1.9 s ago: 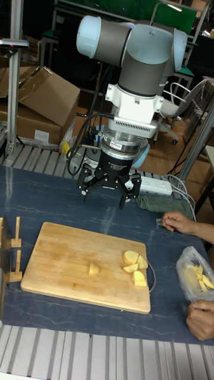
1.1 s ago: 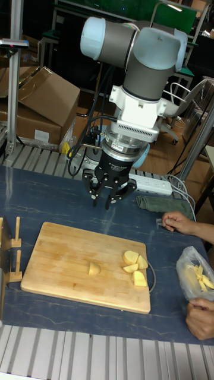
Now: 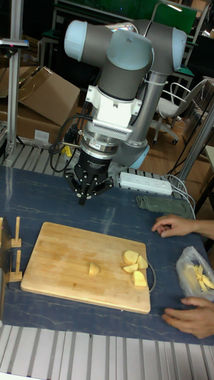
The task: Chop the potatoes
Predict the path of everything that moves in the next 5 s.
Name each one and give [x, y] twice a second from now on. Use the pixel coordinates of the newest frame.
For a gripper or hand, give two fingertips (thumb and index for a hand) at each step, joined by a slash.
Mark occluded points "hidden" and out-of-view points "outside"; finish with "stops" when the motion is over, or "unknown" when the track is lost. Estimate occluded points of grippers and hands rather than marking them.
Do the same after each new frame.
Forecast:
wooden cutting board: [89, 266] [89, 265] [89, 265] [87, 263] [95, 262] [92, 261] [85, 261] [84, 262] [87, 262] stops
dome-shaped potato piece: [94, 268] [96, 268] [96, 266] [94, 265] [101, 264] [98, 264] [91, 264] [90, 265] [93, 265] stops
large round potato piece: [130, 257] [129, 253] [126, 248] [125, 248] [134, 251] [132, 251] [125, 250] [125, 251] [127, 251] stops
triangular potato piece: [142, 263] [142, 258] [139, 251] [138, 251] [146, 255] [144, 255] [137, 255] [137, 256] [140, 256] stops
thin potato wedge: [131, 268] [131, 264] [129, 258] [128, 259] [136, 261] [133, 261] [126, 261] [126, 262] [128, 262] stops
squarish potato piece: [139, 279] [140, 274] [139, 267] [138, 268] [145, 271] [142, 271] [135, 270] [135, 272] [137, 272] stops
black robot gripper: [80, 205]/[83, 205] [80, 206]/[83, 207] [71, 208]/[74, 208] [48, 213]/[51, 213] [32, 216]/[35, 216] [31, 216]/[35, 216] [37, 216]/[40, 216] [23, 220]/[31, 220] [13, 226]/[22, 225] [8, 228]/[17, 228] [2, 231]/[11, 230]
hand on the left: [162, 235]/[153, 230] [149, 239]/[138, 233] [138, 238]/[127, 232] [139, 240]/[128, 233] [148, 243]/[138, 236] [146, 242]/[136, 236] [140, 242]/[130, 236] [139, 242]/[131, 237] [142, 242]/[133, 237] stops
hand on the right: [182, 301]/[165, 311] [171, 299]/[156, 303] [159, 293]/[145, 294] [153, 292]/[137, 294] [158, 294]/[141, 296] [154, 293]/[139, 296] [148, 293]/[134, 296] [148, 293]/[135, 297] [151, 293]/[139, 296] [152, 293]/[141, 295] [152, 292]/[142, 294]

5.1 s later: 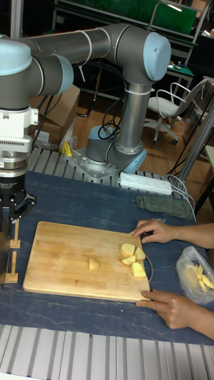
wooden cutting board: [88, 261] [89, 260] [92, 259] [94, 258] stops
dome-shaped potato piece: [94, 264] [96, 263] [98, 262] [100, 261] stops
large round potato piece: [127, 250] [129, 250] [131, 249] [133, 249] stops
triangular potato piece: [140, 254] [141, 254] [143, 254] [145, 253] stops
thin potato wedge: [129, 260] [130, 260] [132, 260] [134, 259] stops
squarish potato piece: [138, 270] [140, 270] [141, 270] [143, 269] stops
black robot gripper: [1, 231]/[10, 230] [1, 234]/[10, 233] [0, 237]/[9, 235] [0, 239]/[8, 238] [0, 247]/[7, 245] [0, 253]/[8, 252] [1, 256]/[9, 255] [2, 259]/[10, 259] stops
hand on the left: [142, 241]/[133, 236] [144, 241]/[135, 236] [145, 240]/[137, 236] [147, 239]/[139, 236] stops
hand on the right: [152, 291]/[142, 294] [154, 291]/[144, 293] [155, 291]/[145, 292] [157, 291]/[147, 292] stops

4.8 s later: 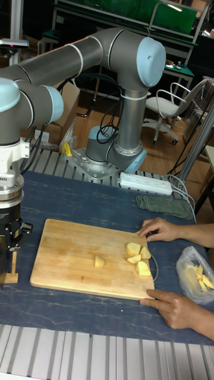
wooden cutting board: [94, 258] [94, 258] [94, 258] [94, 258] [94, 258] [93, 258] [92, 259] [90, 259] [87, 257] [85, 254] [85, 253]
steel cleaver: [2, 264] [2, 264] [3, 266] [3, 268] [1, 264] [0, 248] [1, 235] [4, 225] [21, 229] [31, 234] [31, 236]
dome-shaped potato piece: [100, 261] [100, 261] [100, 261] [100, 261] [100, 261] [99, 261] [97, 262] [96, 262] [93, 260] [91, 257] [91, 256]
large round potato piece: [133, 249] [133, 249] [133, 249] [133, 249] [133, 249] [132, 249] [131, 249] [129, 249] [126, 247] [125, 246] [125, 245]
triangular potato piece: [145, 253] [145, 253] [145, 253] [145, 253] [145, 253] [144, 254] [143, 253] [141, 253] [138, 252] [137, 250] [137, 249]
thin potato wedge: [134, 259] [134, 259] [134, 259] [134, 259] [134, 259] [133, 259] [132, 259] [130, 259] [127, 258] [125, 256] [126, 255]
squarish potato piece: [143, 269] [143, 269] [143, 269] [143, 269] [143, 269] [142, 269] [141, 269] [139, 269] [136, 267] [134, 265] [134, 264]
black robot gripper: [1, 260]/[9, 259] [1, 259]/[9, 259] [3, 259]/[9, 259] [6, 259]/[9, 259] [3, 255]/[6, 255] [1, 241]/[2, 242] [2, 223]/[4, 223] [8, 204]/[11, 205] [27, 208]/[30, 209] [36, 214]/[39, 214] [31, 215]/[34, 216]
hand on the left: [147, 239]/[139, 236] [147, 239]/[139, 236] [147, 239]/[139, 236] [147, 239]/[139, 236] [147, 239]/[139, 236] [146, 239]/[138, 236] [145, 239]/[137, 236] [143, 239]/[135, 235] [141, 238]/[133, 234] [140, 236]/[132, 232] [145, 240]/[137, 237]
hand on the right: [157, 291]/[147, 292] [157, 291]/[147, 292] [157, 291]/[147, 292] [157, 291]/[147, 292] [157, 291]/[147, 292] [156, 291]/[146, 292] [154, 291]/[144, 292] [153, 291]/[142, 292] [149, 289]/[137, 290] [146, 288]/[134, 288] [146, 287]/[134, 287]

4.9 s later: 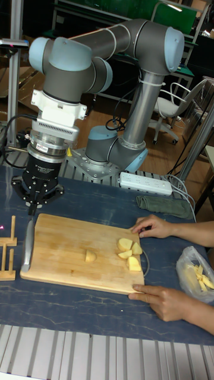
wooden cutting board: [85, 253] [87, 253] [88, 254] [90, 254] [91, 254] [92, 253] [93, 253] [89, 252] [88, 254] [87, 256] [86, 258]
steel cleaver: [29, 236] [35, 236] [41, 237] [45, 237] [49, 238] [53, 238] [59, 239] [77, 241] [85, 248] [93, 255] [100, 262]
dome-shaped potato piece: [91, 256] [92, 256] [94, 256] [95, 256] [97, 256] [98, 256] [98, 256] [94, 255] [94, 257] [93, 258] [93, 260]
large round potato piece: [125, 244] [126, 245] [128, 245] [129, 246] [131, 245] [132, 245] [132, 244] [127, 243] [127, 244] [126, 246] [126, 247]
triangular potato piece: [137, 249] [138, 250] [140, 250] [141, 250] [143, 250] [144, 250] [144, 249] [139, 247] [139, 248] [138, 250] [138, 251]
thin potato wedge: [125, 254] [127, 255] [129, 255] [130, 256] [131, 255] [132, 255] [133, 254] [128, 252] [128, 254] [127, 256] [127, 257]
squarish potato piece: [134, 264] [135, 265] [137, 265] [138, 265] [140, 265] [141, 265] [141, 264] [137, 261] [137, 263] [136, 265] [136, 267]
black robot gripper: [30, 215]/[33, 215] [36, 215]/[39, 216] [42, 216]/[45, 217] [47, 217]/[50, 217] [50, 217]/[53, 218] [53, 218]/[56, 218] [59, 218]/[62, 219] [75, 218]/[79, 218] [82, 225]/[86, 225] [90, 231]/[93, 232] [97, 238]/[100, 239]
hand on the left: [140, 235]/[132, 232] [164, 260]/[156, 256] [188, 285]/[180, 281] [207, 305]/[199, 301] [186, 281]/[177, 276] [166, 257]/[155, 251] [148, 237]/[136, 231] [141, 234]/[131, 229] [141, 236]/[130, 231] [140, 237]/[130, 232] [140, 238]/[130, 233]
hand on the right: [146, 287]/[133, 287] [147, 287]/[135, 287] [149, 287]/[136, 288] [150, 287]/[137, 288] [151, 284]/[140, 288] [152, 282]/[142, 288] [152, 281]/[142, 287] [149, 285]/[137, 285] [149, 286]/[138, 287] [149, 287]/[139, 289] [148, 288]/[140, 291]

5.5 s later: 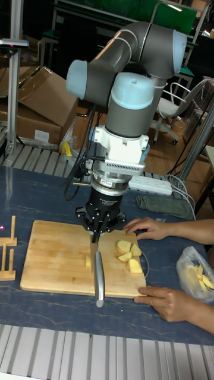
steel cleaver: [97, 266] [95, 271] [92, 271] [93, 271] [93, 272] [92, 273] [92, 273] [91, 274] [91, 275] stops
black robot gripper: [93, 242]/[97, 243] [92, 248]/[95, 249] [90, 248]/[93, 249] [91, 248]/[94, 249] [91, 249]/[94, 249] [90, 250]/[93, 251] [88, 251]/[92, 252] [88, 252]/[92, 252] [88, 253]/[92, 253] stops

